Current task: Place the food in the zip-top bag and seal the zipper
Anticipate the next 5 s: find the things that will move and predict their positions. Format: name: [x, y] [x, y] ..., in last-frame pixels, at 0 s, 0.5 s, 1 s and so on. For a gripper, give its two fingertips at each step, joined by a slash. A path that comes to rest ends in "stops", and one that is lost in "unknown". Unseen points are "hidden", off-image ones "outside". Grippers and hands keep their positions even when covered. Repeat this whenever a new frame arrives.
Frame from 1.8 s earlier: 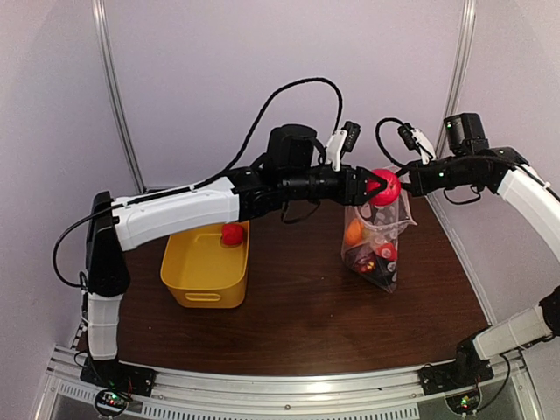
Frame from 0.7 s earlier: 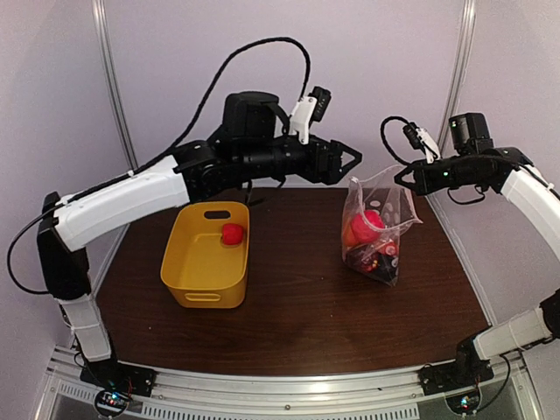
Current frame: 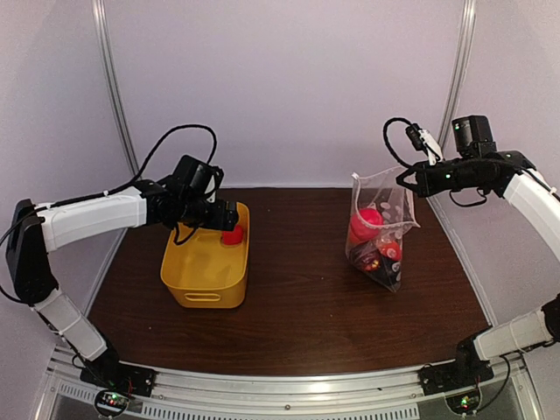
large red apple: [367, 224] [369, 227] [368, 225] [366, 219] [365, 220] [353, 232] [348, 240] [347, 240] [348, 239] [348, 258] [346, 273]
small red apple: [232, 234] [232, 234] [230, 231] [226, 225] [227, 210] [298, 173] [356, 184] [370, 201] [358, 224] [364, 253] [366, 269]
clear zip-top bag: [380, 228] [382, 228] [381, 226] [380, 221] [379, 215] [370, 219] [367, 227] [366, 230] [367, 232] [368, 242] [366, 252]
orange toy fruit: [358, 234] [360, 237] [359, 235] [358, 231] [359, 227] [354, 230] [352, 235] [352, 235] hidden [334, 257] [333, 264]
dark purple toy cabbage: [366, 258] [367, 260] [367, 258] [367, 254] [370, 249] [363, 256] [362, 262] [361, 264] [362, 266] [367, 277] [365, 289]
red-orange toy mango: [389, 250] [391, 251] [391, 249] [390, 244] [392, 237] [386, 243] [383, 248] [382, 251] [382, 253] hidden hidden
dark toy eggplant: [387, 273] [389, 274] [389, 272] [389, 268] [392, 258] [386, 262] [383, 266] [383, 272] [384, 275] [383, 276] [382, 283]
robot's left gripper: [210, 216]/[238, 219] [217, 229]/[243, 230] [219, 229]/[243, 230] [222, 233]/[241, 234] [212, 212]/[231, 212] [290, 169]/[307, 175] [356, 185]/[373, 191] [363, 189]/[384, 194] [354, 188]/[385, 195] [288, 174]/[310, 208] [309, 235]/[319, 262]
robot's right gripper: [398, 181]/[398, 181] [399, 182]/[399, 182] [399, 183]/[399, 183] [399, 182]/[399, 182] [395, 165]/[395, 165] [380, 178]/[380, 177] [380, 182]/[380, 182] [380, 182]/[380, 182] [380, 183]/[381, 183] [383, 190]/[383, 190] [371, 214]/[371, 214]

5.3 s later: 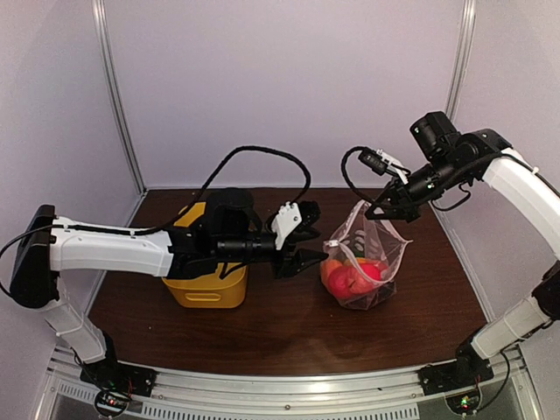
large red apple: [344, 281] [342, 280] [341, 278] [339, 278] [338, 276] [338, 274] [336, 270] [333, 263] [338, 266] stops
small red apple: [365, 277] [363, 275] [362, 273] [359, 274] [356, 272] [355, 270] [359, 264] [368, 256] [373, 260] [376, 263] [376, 266]
clear zip-top bag: [363, 258] [362, 257] [360, 256] [358, 256] [356, 253] [354, 250] [350, 251] [344, 252] [351, 256] [355, 259] [355, 260]
orange toy fruit: [333, 271] [333, 269] [329, 269] [327, 269] [326, 267] [326, 266] [319, 271] [311, 282] [318, 287] stops
yellow toy corn: [357, 263] [354, 263] [352, 262] [352, 262] hidden hidden hidden [311, 297] [319, 303] stops
dark purple toy cabbage: [362, 296] [362, 294] [361, 293] [359, 294] [358, 292] [357, 290] [354, 288] [350, 284] [356, 288] [359, 292] [358, 294]
robot's left gripper: [319, 235]/[327, 256] [326, 237]/[327, 242] [322, 236]/[322, 236] [318, 238]/[318, 238] [314, 233]/[314, 233] [313, 232]/[313, 232] [309, 232]/[309, 232] [289, 224]/[289, 224] [298, 229]/[298, 229] [304, 227]/[304, 227] [306, 225]/[306, 225]
robot's right gripper: [368, 217]/[368, 217] [366, 219]/[366, 219] [387, 228]/[389, 217] [411, 258]/[410, 241] [405, 257]/[405, 250] [402, 248]/[403, 241] [404, 238]/[404, 238] [416, 214]/[416, 214] [395, 224]/[396, 204] [336, 219]/[334, 199] [309, 221]/[309, 206]

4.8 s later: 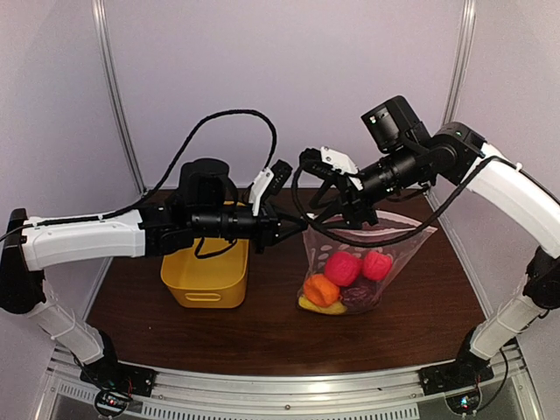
large red apple: [342, 269] [341, 269] [341, 269] [341, 269] [339, 269] [330, 269] [326, 270] [325, 271] [312, 268] stops
small red apple: [376, 265] [375, 266] [375, 266] [375, 265] [373, 265] [363, 262] [357, 262] [354, 263] [338, 257] [338, 259] [341, 261]
clear zip-top bag: [355, 260] [354, 260] [354, 260] [354, 260] [352, 260] [342, 259] [339, 259] [339, 260] [326, 258] stops
orange toy fruit: [321, 290] [320, 290] [320, 290] [320, 291] [318, 291] [311, 293] [309, 295] [308, 296] [299, 295] stops
yellow toy corn: [321, 305] [320, 305] [320, 306] [320, 306] [318, 307] [312, 310] [309, 311] [309, 312] [303, 313] [300, 313] [297, 312]
dark purple toy cabbage: [359, 294] [358, 294] [357, 294] [357, 294] [355, 294] [348, 291] [345, 291] [344, 291] [333, 286] stops
robot's left gripper: [306, 225]/[306, 225] [306, 225]/[306, 225] [307, 226]/[307, 226] [306, 225]/[308, 228] [312, 224]/[313, 225] [304, 225]/[304, 225] [298, 214]/[304, 224] [311, 217]/[311, 218] [289, 213]/[289, 213] [292, 214]/[292, 214] [294, 217]/[294, 217]
robot's right gripper: [313, 226]/[311, 207] [309, 219]/[310, 204] [306, 222]/[306, 214] [307, 218]/[307, 214] [309, 220]/[309, 215] [309, 219]/[309, 215] [321, 220]/[321, 215] [321, 219]/[321, 214] [335, 216]/[335, 212] [328, 214]/[326, 195] [303, 214]/[303, 204]

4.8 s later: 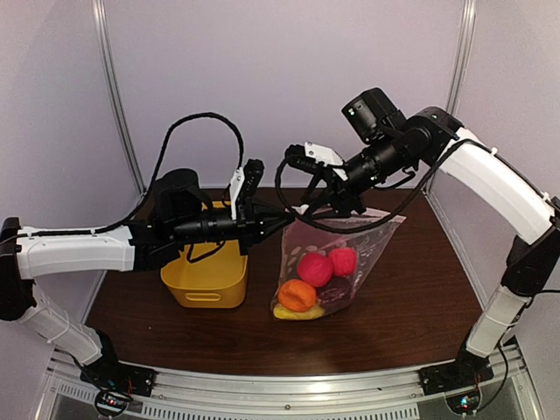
large red apple: [314, 270] [312, 270] [310, 268] [309, 267] [310, 266] [309, 267] [308, 267] [307, 267] [307, 268] [309, 266] [345, 250]
small red apple: [341, 262] [339, 261] [338, 259] [338, 258] [341, 258] [339, 259] [336, 258] [335, 257] [336, 259] [339, 259] [380, 248]
clear zip-top bag: [329, 260] [327, 259] [323, 257] [321, 256] [323, 256] [321, 257] [320, 257] [319, 257] [319, 257] [319, 256] [350, 242]
orange toy fruit: [297, 295] [296, 296] [294, 294] [293, 293] [294, 292] [294, 293] [294, 293] [293, 294] [293, 295] [293, 292] [335, 275]
yellow toy corn: [297, 312] [297, 312] [297, 311] [297, 310] [298, 310] [298, 310] [297, 311] [297, 312] [297, 311] [297, 310] [347, 294]
dark purple toy cabbage: [333, 291] [332, 291] [330, 289] [329, 289] [331, 289] [330, 289] [330, 289] [330, 288] [329, 290] [330, 289] [366, 277]
robot's left gripper: [293, 216]/[293, 216] [292, 216]/[292, 216] [277, 214]/[277, 214] [273, 213]/[274, 213] [272, 213]/[272, 213] [271, 215]/[271, 215] [269, 214]/[269, 214] [272, 218]/[272, 218] [272, 218]/[272, 218] [272, 217]/[272, 218] [305, 144]/[317, 160]
robot's right gripper: [305, 217]/[304, 202] [303, 211]/[303, 208] [321, 210]/[320, 207] [355, 207]/[354, 205] [378, 209]/[378, 207] [384, 211]/[384, 209] [389, 217]/[389, 207] [400, 225]/[401, 213] [385, 226]/[383, 219] [381, 222]/[381, 222] [382, 206]/[382, 206]

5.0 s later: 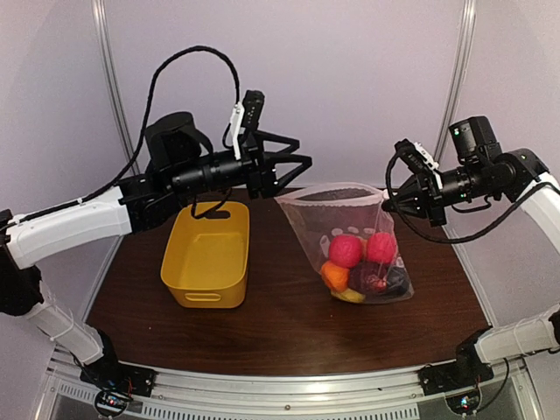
large red apple: [346, 250] [333, 248] [319, 248] [310, 263] [312, 267] [318, 268] [330, 266] [336, 262] [337, 260] [340, 257] [344, 236]
small red apple: [381, 248] [365, 248] [348, 248] [340, 253] [342, 257] [347, 255] [359, 252] [364, 248] [365, 247] [368, 245] [369, 223]
clear zip-top bag: [350, 242] [345, 243] [338, 243] [325, 249] [325, 253] [331, 253] [346, 251] [354, 246] [355, 245] [357, 243] [359, 224]
orange toy fruit: [335, 275] [326, 276] [316, 278] [316, 292] [318, 295] [326, 295] [339, 293] [344, 289] [344, 287] [347, 284] [354, 260]
yellow toy corn: [347, 294] [337, 297] [327, 299] [330, 306] [332, 309] [338, 307] [348, 305] [352, 301] [352, 300] [355, 298] [363, 272]
dark purple toy cabbage: [367, 277] [359, 280] [351, 281] [351, 281] [352, 285] [359, 281] [372, 277] [376, 272] [378, 272] [380, 270] [383, 243]
red-orange toy mango: [368, 253] [367, 258] [364, 262] [355, 260] [357, 263] [360, 260] hidden hidden hidden hidden [378, 226]
dark toy eggplant: [391, 283] [382, 288] [373, 290] [372, 280] [373, 283] [376, 278] hidden hidden hidden hidden hidden
robot's left gripper: [298, 147]/[310, 163] [357, 199]/[366, 215] [354, 169]/[363, 193] [364, 185]/[371, 199] [370, 195]/[371, 197] [363, 199]/[364, 201] [335, 210]/[336, 213] [309, 225]/[310, 227] [303, 226]/[305, 229] [297, 227]/[298, 229] [286, 201]/[303, 229]
robot's right gripper: [383, 207]/[383, 207] [374, 213]/[374, 213] [377, 193]/[377, 192] [366, 203]/[366, 203] [370, 207]/[370, 207] [380, 202]/[380, 202] [398, 197]/[398, 197] [405, 194]/[405, 194] [404, 194]/[404, 194] [403, 193]/[403, 193] [396, 169]/[396, 169]

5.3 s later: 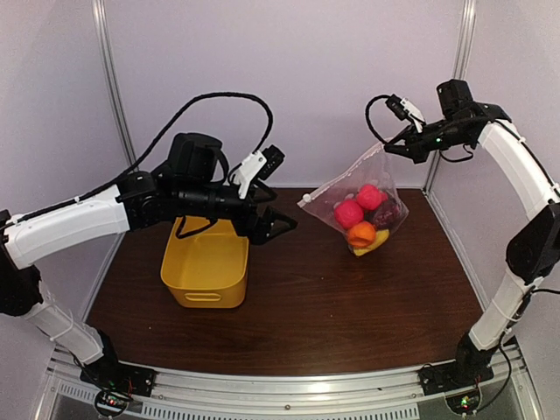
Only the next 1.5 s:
large red apple: [348, 213] [335, 237] [323, 291] [323, 291]
small red apple: [369, 197] [358, 249] [348, 301] [348, 301]
clear zip-top bag: [360, 201] [345, 243] [338, 278] [338, 278]
orange toy fruit: [361, 234] [336, 246] [331, 258] [331, 258]
yellow toy corn: [371, 242] hidden [348, 252] [348, 252]
dark purple toy cabbage: [385, 213] [362, 255] [350, 277] [350, 277]
red-orange toy mango: [378, 198] hidden [364, 255] [364, 255]
robot's left gripper: [276, 197]/[296, 225] [262, 203]/[282, 232] [221, 190]/[250, 212] [160, 178]/[197, 188]
robot's right gripper: [386, 149]/[386, 149] [396, 265]/[396, 256] [398, 225]/[409, 204] [409, 152]/[442, 144]

